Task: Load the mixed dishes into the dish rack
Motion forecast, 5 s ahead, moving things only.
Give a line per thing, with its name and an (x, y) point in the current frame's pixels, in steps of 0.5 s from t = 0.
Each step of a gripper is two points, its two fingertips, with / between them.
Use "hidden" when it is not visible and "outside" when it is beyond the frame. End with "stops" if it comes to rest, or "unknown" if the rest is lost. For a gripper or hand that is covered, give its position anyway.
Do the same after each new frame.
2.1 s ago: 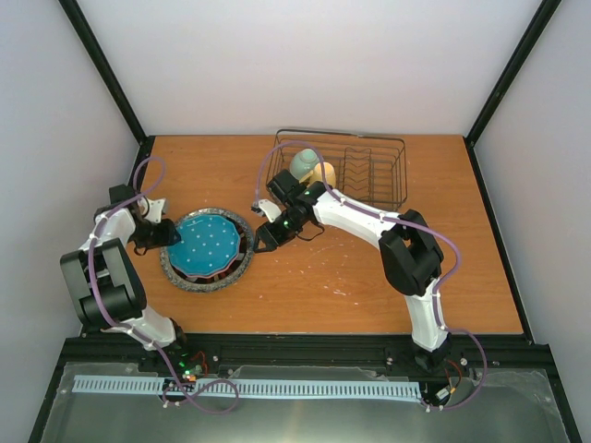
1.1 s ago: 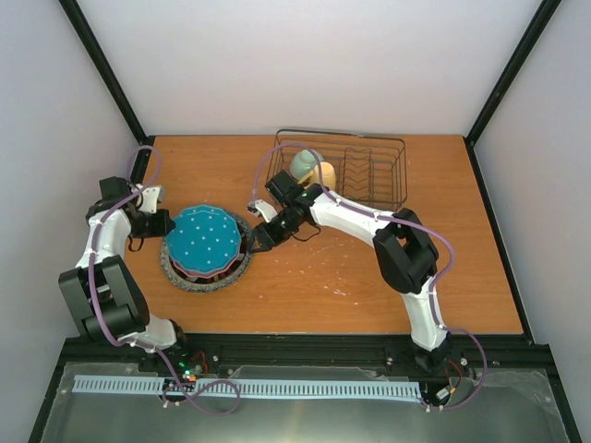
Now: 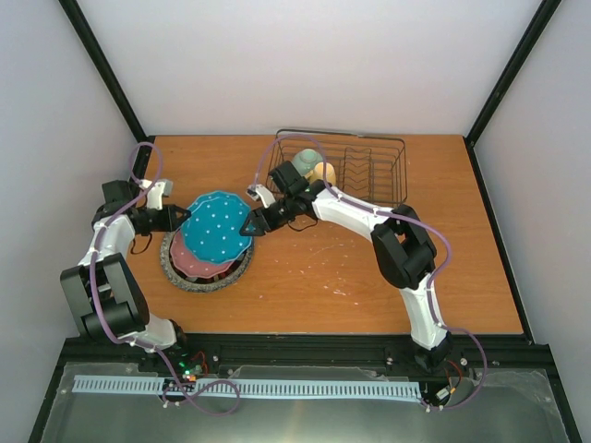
blue polka-dot plate: (216, 227) (230, 222) (232, 223) (275, 168) (331, 155) (350, 151) (356, 148) (361, 141) (370, 141) (371, 138) (360, 128)
robot's left gripper: (189, 213)/(190, 213) (203, 206)/(204, 206) (201, 205)/(208, 205) (161, 156)/(182, 158) (170, 168)/(187, 169) (175, 174)/(191, 175) (179, 178)/(193, 179) (181, 184)/(193, 185) stops
robot's right gripper: (240, 234)/(251, 230) (246, 229)/(249, 228) (250, 228)/(253, 226) (289, 175)/(293, 171) (350, 163)/(356, 159) (371, 164)/(376, 160) (375, 157)/(381, 153) (376, 152)/(381, 147) (381, 149)/(384, 144) (384, 143)/(386, 139) (369, 134)/(372, 128)

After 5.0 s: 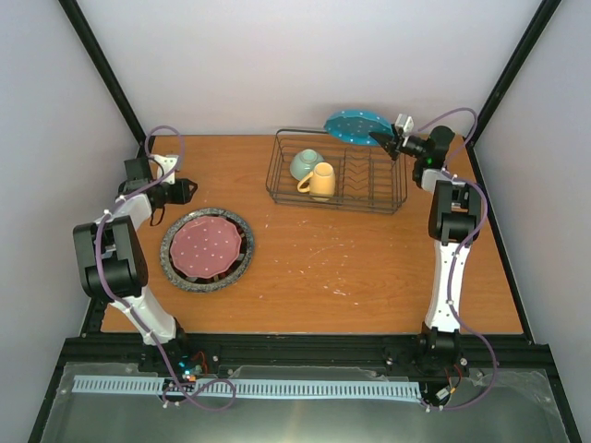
blue polka-dot plate: (359, 127) (358, 135) (356, 144) (359, 148) (362, 151) stops
robot's left gripper: (185, 186)/(196, 186) (187, 190)/(197, 191) (188, 192)/(198, 192) (188, 190)/(198, 190) (188, 190)/(198, 190) (180, 187)/(191, 187) (168, 206)/(176, 204) (173, 212)/(182, 211) (174, 211)/(184, 211) (165, 215)/(174, 215) (174, 234)/(182, 233)
robot's right gripper: (370, 133)/(372, 128) (369, 139)/(371, 135) (367, 149)/(369, 144) (369, 152)/(371, 147) (374, 147)/(380, 135) (370, 143)/(379, 127) (372, 147)/(381, 133) (323, 188)/(327, 178) (273, 195)/(285, 179) (301, 242)/(316, 232) (296, 247)/(311, 236)

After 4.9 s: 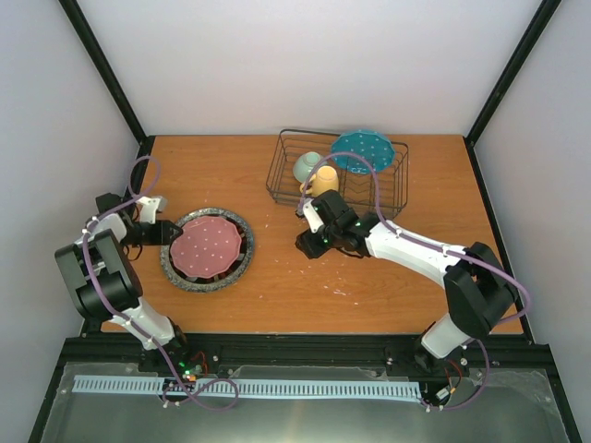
pink polka-dot plate: (206, 246) (207, 247) (211, 256) (208, 247) (217, 246) (221, 245) (223, 244) (223, 242) (225, 238) (225, 235) (225, 223)
robot's left gripper: (173, 232)/(181, 232) (177, 239)/(180, 238) (188, 239)/(188, 239) (182, 227)/(182, 227) (192, 223)/(193, 223) (199, 222)/(199, 222) (199, 220)/(200, 220) (201, 218)/(201, 218) (203, 213)/(204, 213) (208, 208)/(210, 209) (205, 203)/(212, 205)
robot's right gripper: (297, 245)/(312, 235) (294, 247)/(308, 236) (293, 246)/(306, 235) (277, 257)/(288, 248) (256, 261)/(265, 257) (248, 249)/(256, 246) (252, 248)/(261, 244) (248, 250)/(257, 247) (250, 244)/(253, 244) (252, 240)/(255, 240) (254, 227)/(257, 226)

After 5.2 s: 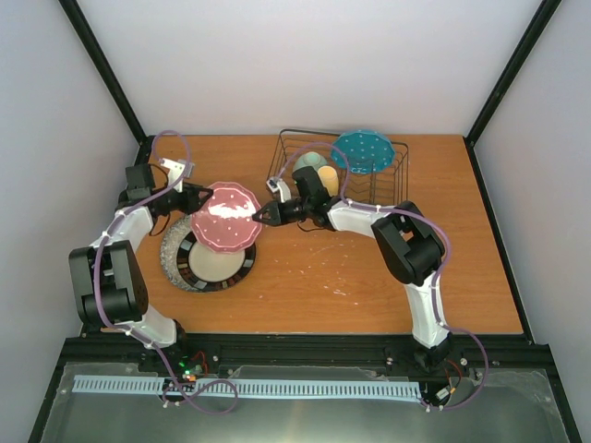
pink polka-dot plate: (225, 217) (226, 210) (227, 210) (229, 215) (232, 221) (246, 202) (276, 168) (320, 154) (344, 138) (357, 143) (360, 142)
robot's left gripper: (201, 188)/(210, 191) (201, 180)/(211, 183) (203, 178)/(215, 183) (195, 167)/(215, 176) (186, 141)/(208, 154) (176, 143)/(201, 152) (172, 147)/(198, 155) (176, 157)/(201, 162) (180, 163)/(203, 167) (183, 167)/(205, 169) (185, 169)/(206, 170)
robot's right gripper: (253, 219)/(255, 219) (253, 213)/(256, 212) (256, 215)/(259, 215) (255, 213)/(258, 213) (255, 218)/(257, 217) (267, 205)/(269, 205) (308, 162)/(311, 161) (350, 148)/(353, 148) (376, 138)/(380, 137) (384, 144)/(387, 142) (388, 126)/(390, 124)

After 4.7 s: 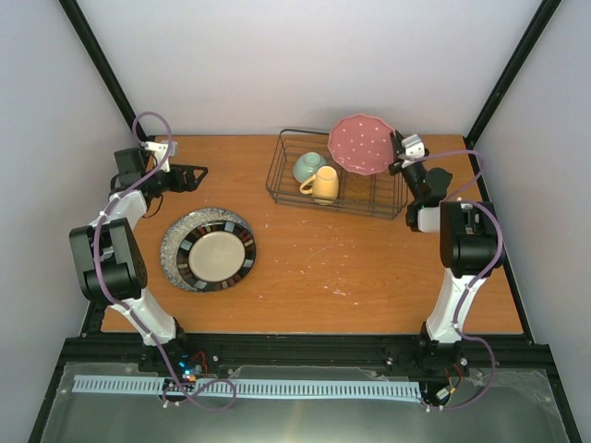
pink polka-dot plate: (363, 144) (357, 139) (358, 147) (359, 156) (361, 164) (361, 168) stops
robot's left gripper: (184, 168)/(206, 170) (184, 167)/(205, 168) (185, 170)/(206, 171) (188, 175)/(208, 176) (188, 176)/(208, 176) (188, 176)/(208, 176) (187, 175)/(208, 174) (173, 176)/(195, 172) (173, 200)/(195, 195) (173, 207)/(193, 210) (173, 213)/(194, 219)
robot's right gripper: (391, 133)/(393, 132) (385, 127)/(387, 125) (382, 125)/(384, 123) (383, 144)/(384, 142) (380, 156)/(383, 153) (373, 163)/(388, 149) (371, 174)/(387, 159) (362, 166)/(380, 150) (291, 184)/(305, 168) (281, 228)/(293, 219) (266, 253)/(277, 248)

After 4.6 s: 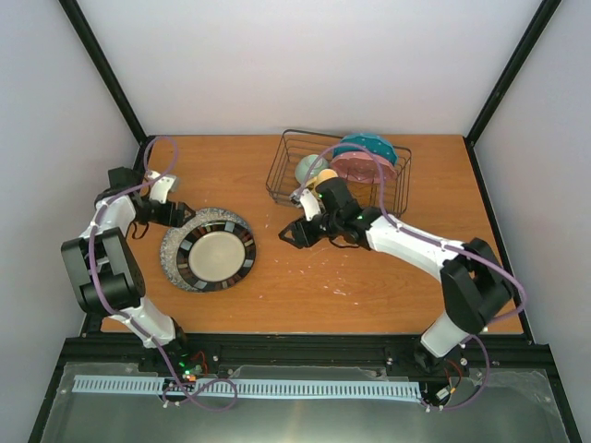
cream plate with dark striped rim: (216, 256) (216, 256) (215, 256) (211, 258) (214, 256) (230, 242) (234, 242) (235, 242) (235, 242) (235, 242) (242, 225)
robot's left gripper: (175, 210)/(194, 215) (169, 207)/(192, 213) (169, 212)/(192, 217) (170, 213)/(193, 217) (169, 197)/(195, 197) (172, 167)/(191, 164) (191, 219)/(204, 213) (192, 219)/(206, 216) (198, 218)/(209, 219) (206, 226)/(215, 229) (223, 226)/(223, 226)
robot's right gripper: (280, 236)/(291, 229) (261, 254)/(272, 251) (243, 251)/(253, 249) (245, 253)/(250, 253) (245, 251)/(246, 251) (260, 224)/(260, 224) (266, 223)/(266, 223) (267, 224)/(267, 224) (268, 222)/(268, 222) (268, 222)/(268, 222) (275, 219)/(275, 219)

